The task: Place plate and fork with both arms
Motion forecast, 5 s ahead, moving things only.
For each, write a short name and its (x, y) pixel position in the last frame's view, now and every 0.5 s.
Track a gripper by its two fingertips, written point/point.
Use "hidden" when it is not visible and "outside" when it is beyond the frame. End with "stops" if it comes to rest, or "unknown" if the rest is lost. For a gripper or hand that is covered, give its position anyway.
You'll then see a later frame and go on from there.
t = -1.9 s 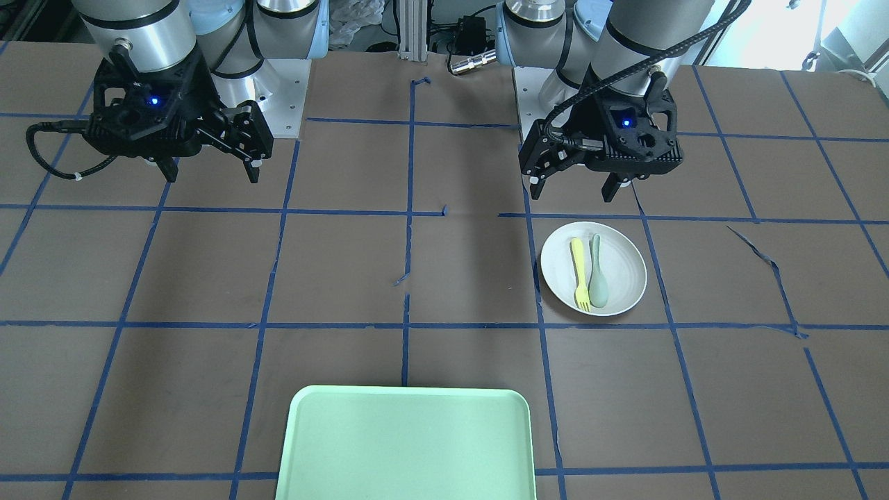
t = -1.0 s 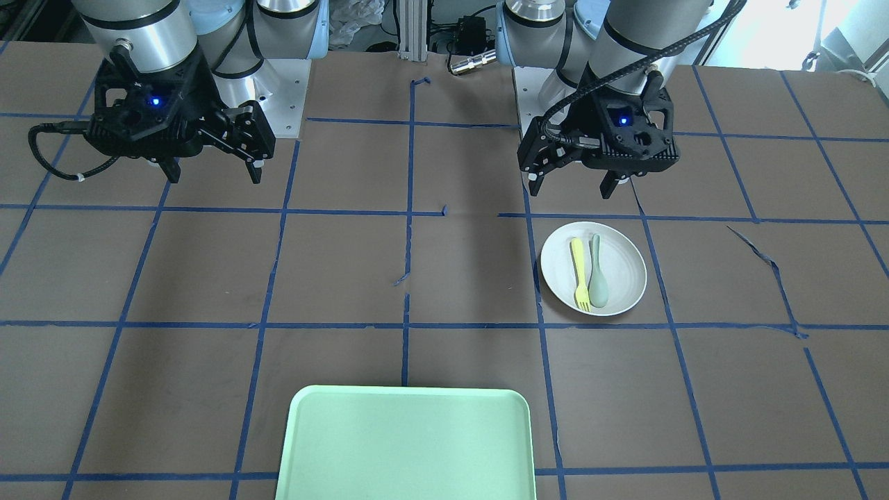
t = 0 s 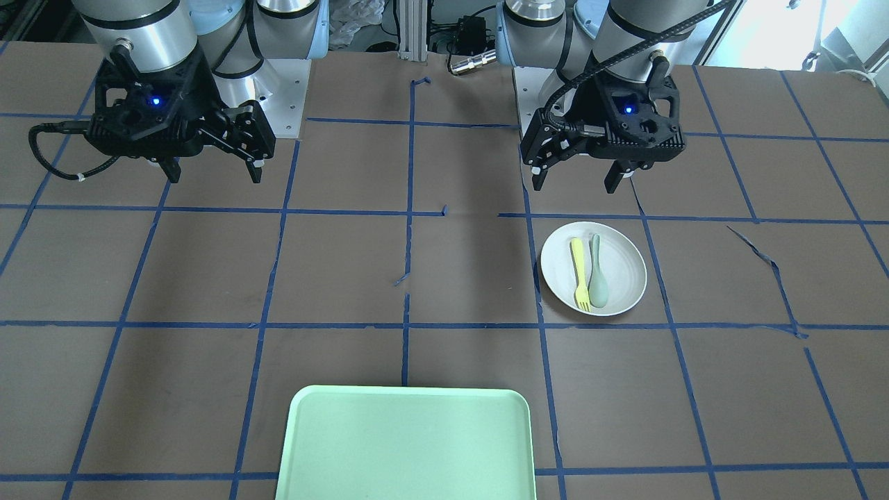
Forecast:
white round plate: (593, 269) (593, 269) (593, 269) (593, 269) (593, 269) (593, 269) (593, 269) (593, 269) (593, 269) (586, 274) (570, 292)
yellow plastic fork: (579, 274) (579, 274) (579, 274) (579, 274) (579, 274) (579, 274) (579, 274) (579, 274) (579, 274) (573, 279) (557, 298)
pale green spoon: (597, 272) (597, 272) (597, 272) (597, 272) (597, 272) (597, 272) (597, 272) (597, 272) (597, 272) (592, 276) (576, 291)
robot's left gripper: (604, 188)/(538, 186) (604, 188)/(538, 186) (604, 189)/(538, 186) (603, 192)/(538, 189) (610, 204)/(547, 204) (638, 248)/(588, 246) (639, 266)/(600, 262) (646, 270)/(608, 268) (642, 271)/(615, 270) (630, 272)/(626, 272) (619, 289)/(616, 289)
robot's right gripper: (255, 178)/(180, 177) (254, 178)/(179, 177) (255, 178)/(180, 177) (255, 182)/(180, 181) (258, 203)/(186, 202) stops

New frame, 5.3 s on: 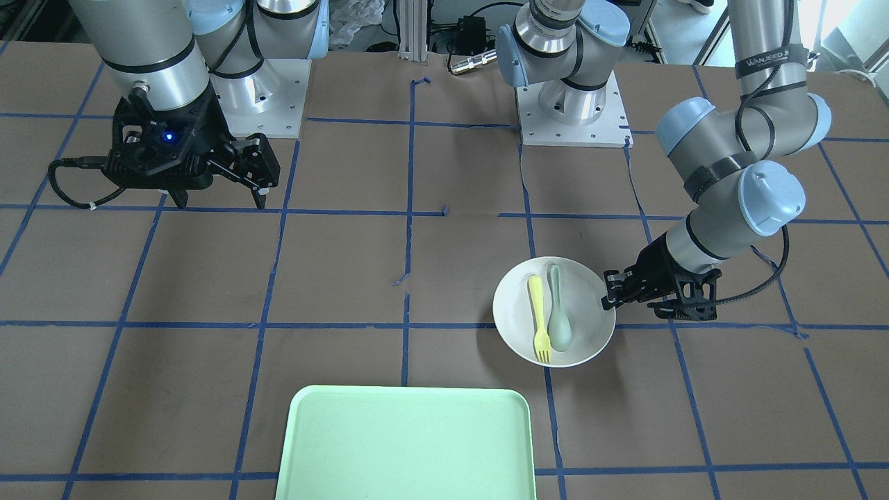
white round plate: (554, 311) (488, 379) (426, 443) (407, 465) (402, 468) stops
yellow plastic fork: (539, 318) (473, 386) (411, 451) (394, 470) (389, 473) stops
pale green spoon: (558, 308) (494, 376) (433, 440) (414, 460) (410, 463) stops
robot's left gripper: (603, 307)/(601, 307) (540, 363)/(537, 363) (486, 445)/(484, 445) (468, 472)/(466, 472) (462, 473)/(460, 473) (466, 480)/(450, 481) (541, 435)/(484, 438) (592, 307)/(529, 312) (598, 206)/(534, 209) (601, 193)/(537, 195) (601, 194)/(536, 196)
robot's right gripper: (259, 204)/(187, 203) (259, 204)/(187, 203) (262, 203)/(190, 203) (262, 204)/(191, 203) (261, 204)/(189, 203) (260, 204)/(188, 203) (260, 204)/(187, 203) (259, 204)/(186, 203) (259, 203)/(187, 202) (262, 209)/(189, 208) (288, 272)/(216, 274)

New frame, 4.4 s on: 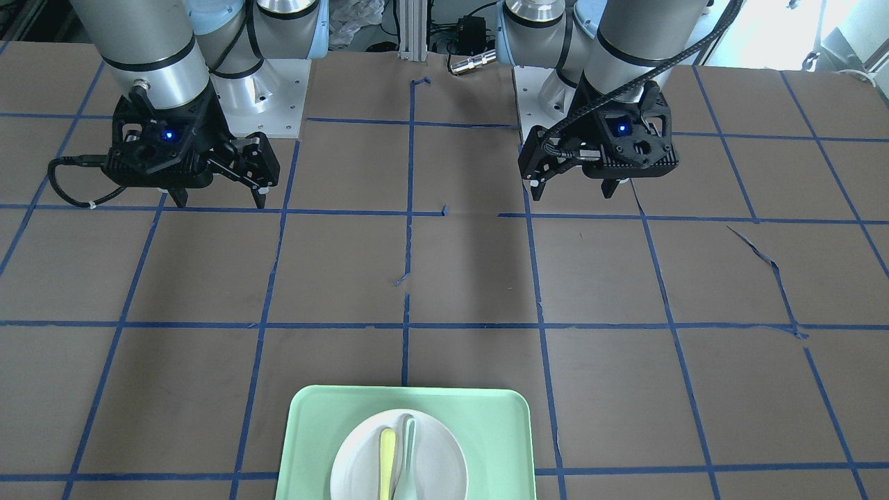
robot's right gripper: (260, 204)/(188, 203) (277, 248)/(205, 248) (333, 365)/(263, 371) (373, 443)/(313, 448) (384, 470)/(349, 470) (395, 475)/(365, 475) (393, 476)/(369, 477) (387, 477)/(376, 477) (385, 474)/(375, 475) (348, 470)/(337, 471) (323, 462)/(312, 463)

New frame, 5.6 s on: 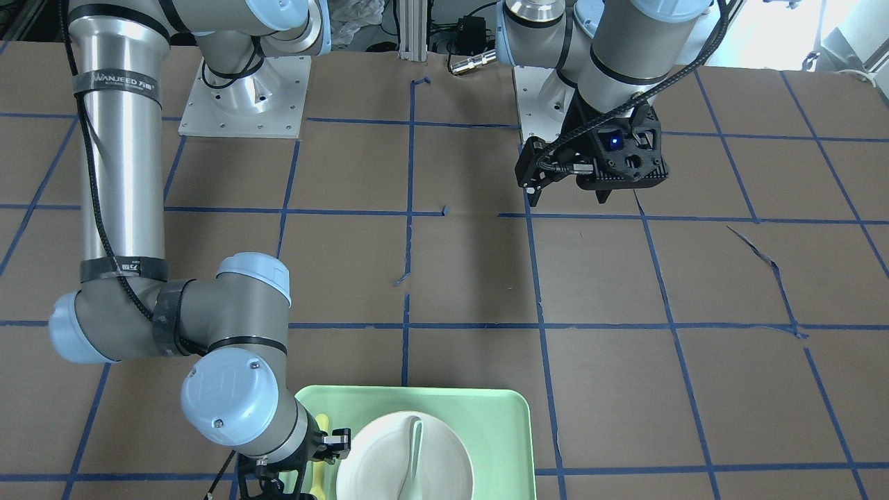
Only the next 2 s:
robot's right gripper: (329, 456)/(299, 459) (312, 409)/(245, 415) (279, 254)/(209, 255) (271, 190)/(201, 189) (272, 187)/(202, 186)

